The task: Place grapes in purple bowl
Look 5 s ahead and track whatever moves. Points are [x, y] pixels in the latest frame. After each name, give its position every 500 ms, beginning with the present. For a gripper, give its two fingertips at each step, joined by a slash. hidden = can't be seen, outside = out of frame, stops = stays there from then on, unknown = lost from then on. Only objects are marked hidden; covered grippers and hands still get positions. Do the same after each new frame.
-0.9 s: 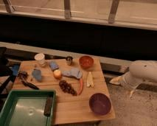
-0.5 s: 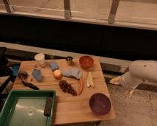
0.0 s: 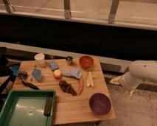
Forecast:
robot's right gripper: [113, 83]/[130, 96] [113, 83]/[130, 96] [113, 83]/[130, 97] [110, 82]/[127, 95] [89, 84]/[107, 92] [73, 89]/[92, 94] [72, 87]/[91, 91] [63, 81]/[81, 85] [56, 80]/[73, 83] [56, 79]/[73, 83] [58, 81]/[74, 84]

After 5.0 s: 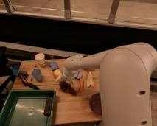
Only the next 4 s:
bunch of dark grapes: [67, 88] [68, 88] [69, 89] [70, 88] [73, 87] [88, 90] [100, 97] [102, 105] [99, 108]
robot's right gripper: [58, 81]/[74, 84] [63, 85]/[74, 88] [67, 87]/[70, 88] [68, 84]/[69, 84] [75, 81]/[76, 82] [89, 84]/[90, 84] [104, 91]/[105, 92] [101, 99]/[109, 105] [95, 95]/[111, 109]

